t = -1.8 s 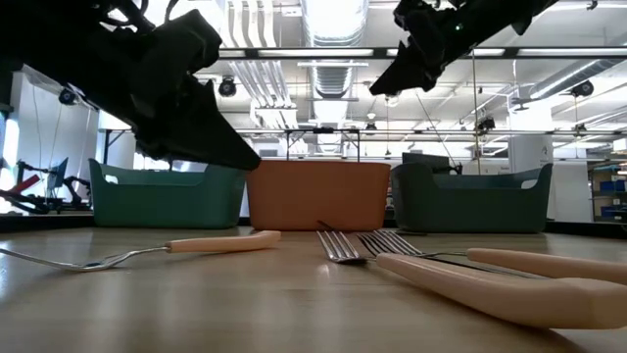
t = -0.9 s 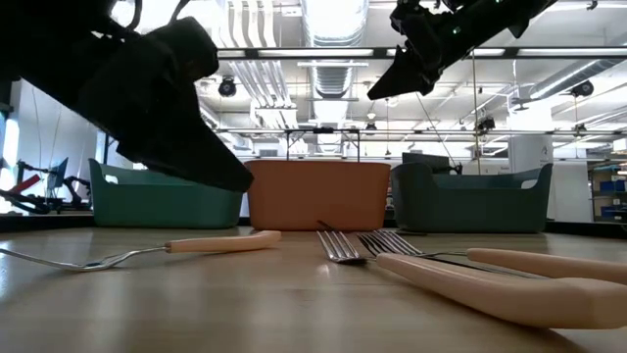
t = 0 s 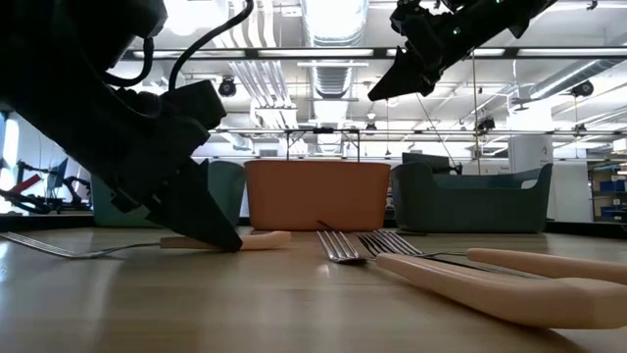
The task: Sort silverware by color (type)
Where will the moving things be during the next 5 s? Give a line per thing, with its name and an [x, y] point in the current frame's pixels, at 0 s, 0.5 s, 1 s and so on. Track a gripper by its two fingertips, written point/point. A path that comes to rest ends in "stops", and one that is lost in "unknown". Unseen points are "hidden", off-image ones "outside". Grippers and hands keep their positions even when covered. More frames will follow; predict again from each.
peach-handled fork: [151, 244] [165, 196] [205, 102] [198, 112] [174, 152] [168, 167] [166, 174] [163, 183] hidden hidden hidden
robot's left gripper: [219, 258]/[222, 260] [229, 202]/[230, 202] [250, 89]/[251, 88] [231, 110]/[232, 111] [200, 163]/[201, 164] [193, 182]/[193, 183] [195, 191]/[195, 191] [191, 204]/[190, 205] [189, 206]/[189, 207] [191, 198]/[191, 199] [198, 177]/[199, 178]
robot's right gripper: [368, 97]/[368, 97] [368, 98]/[368, 98] [360, 87]/[360, 87] [363, 96]/[364, 97] [367, 106]/[368, 106] stops

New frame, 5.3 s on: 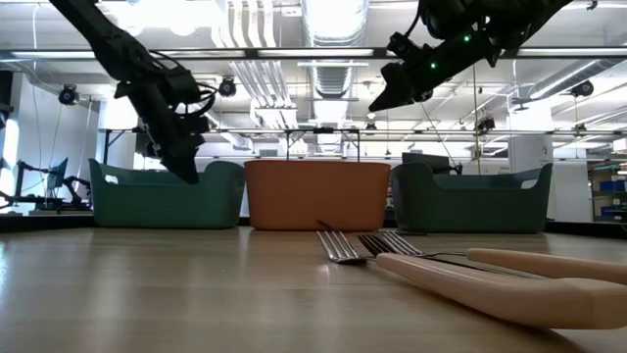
robot's left gripper: [193, 184]/[196, 184] [188, 190]/[192, 191] [221, 143]/[223, 142] [238, 72]/[236, 69] [208, 15]/[205, 13] [209, 29]/[207, 26] [213, 38]/[211, 33] [215, 28]/[214, 25] [216, 43]/[215, 40] stops
robot's right gripper: [369, 110]/[369, 110] [369, 110]/[369, 110] [362, 100]/[362, 100] [348, 79]/[348, 79] [336, 94]/[336, 95] [362, 118]/[362, 118] [386, 185]/[386, 185] [369, 194]/[369, 194] [363, 209]/[363, 209] [372, 221]/[373, 221] [374, 232]/[375, 232]

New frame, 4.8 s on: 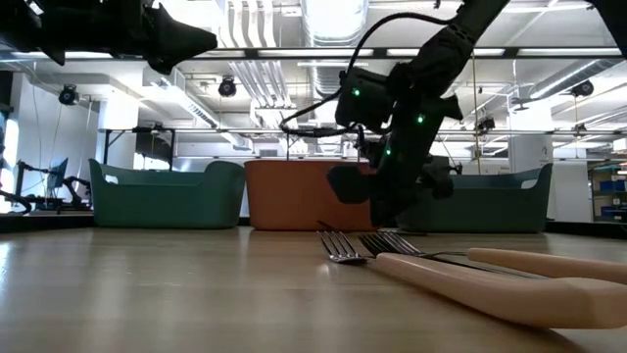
black fork: [371, 231] [365, 231] [363, 231] [363, 231] [362, 231] [359, 231] [355, 231] [345, 207] [330, 168] [315, 128] [305, 112]
robot's left gripper: [216, 44]/[215, 40] [216, 44]/[215, 41] [216, 44]/[215, 41] [216, 44]/[215, 41] [216, 44]/[215, 41] [216, 44]/[215, 41] [216, 42]/[215, 38] [216, 42]/[215, 38] [217, 48]/[217, 45] [217, 52]/[220, 53] [237, 63]/[240, 64]
robot's right gripper: [374, 227]/[375, 227] [366, 228]/[367, 228] [367, 203]/[367, 203] [350, 212]/[351, 211] [356, 223]/[358, 218] [359, 245]/[362, 240] [358, 243]/[358, 243] [327, 196]/[327, 196] [266, 126]/[266, 126] [296, 110]/[296, 110] [299, 95]/[299, 95]

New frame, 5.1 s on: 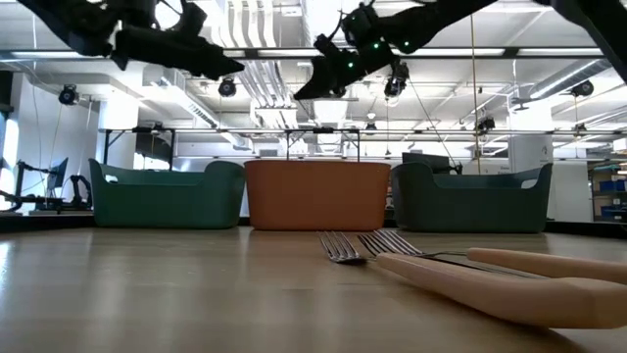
black fork: [304, 110] [286, 130] hidden hidden hidden hidden hidden hidden hidden hidden hidden
robot's left gripper: [239, 66]/[242, 67] [227, 66]/[230, 67] [219, 68]/[222, 70] [219, 71]/[223, 72] [220, 77]/[224, 78] [220, 85]/[224, 85] [224, 86]/[227, 86] [227, 83]/[230, 83] [227, 83]/[230, 83] [244, 75]/[245, 74] [260, 68]/[260, 66]
robot's right gripper: [296, 97]/[296, 97] [288, 135]/[288, 135] [305, 182]/[305, 182] [313, 198]/[313, 198] [313, 198]/[313, 198] [313, 198]/[313, 198] [313, 198]/[313, 198] [308, 179]/[308, 179] [307, 172]/[307, 172] [320, 142]/[320, 142] [343, 109]/[344, 111]

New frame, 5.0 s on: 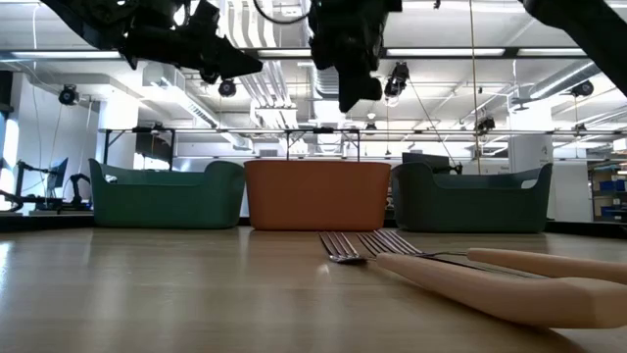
robot's left gripper: [260, 68]/[260, 66] [267, 54]/[266, 51] [269, 44]/[268, 40] [269, 44]/[268, 39] [269, 48]/[268, 44] stops
robot's right gripper: [343, 109]/[344, 111] [380, 115]/[381, 117] [517, 146]/[518, 148] outside outside outside outside outside outside outside outside

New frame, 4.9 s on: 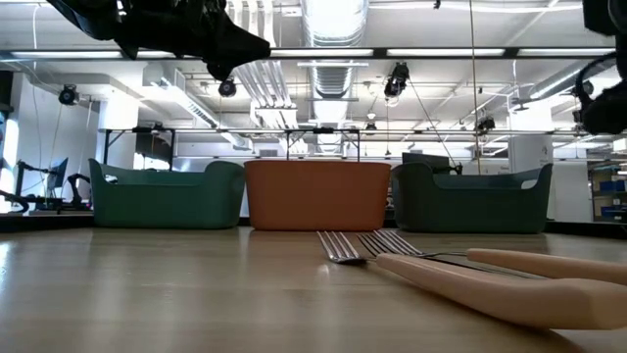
grey-handled fork: hidden hidden hidden [409, 91] [426, 115] [444, 139] [460, 163] [464, 182] hidden hidden hidden
robot's right gripper: outside [550, 123]/[550, 123] [423, 72]/[423, 72] [375, 85]/[376, 85] [403, 124]/[403, 124] [434, 139]/[434, 139] [451, 164]/[451, 164] [460, 189]/[460, 189] [472, 208]/[471, 208] [472, 216]/[471, 216] [470, 216]/[470, 216]

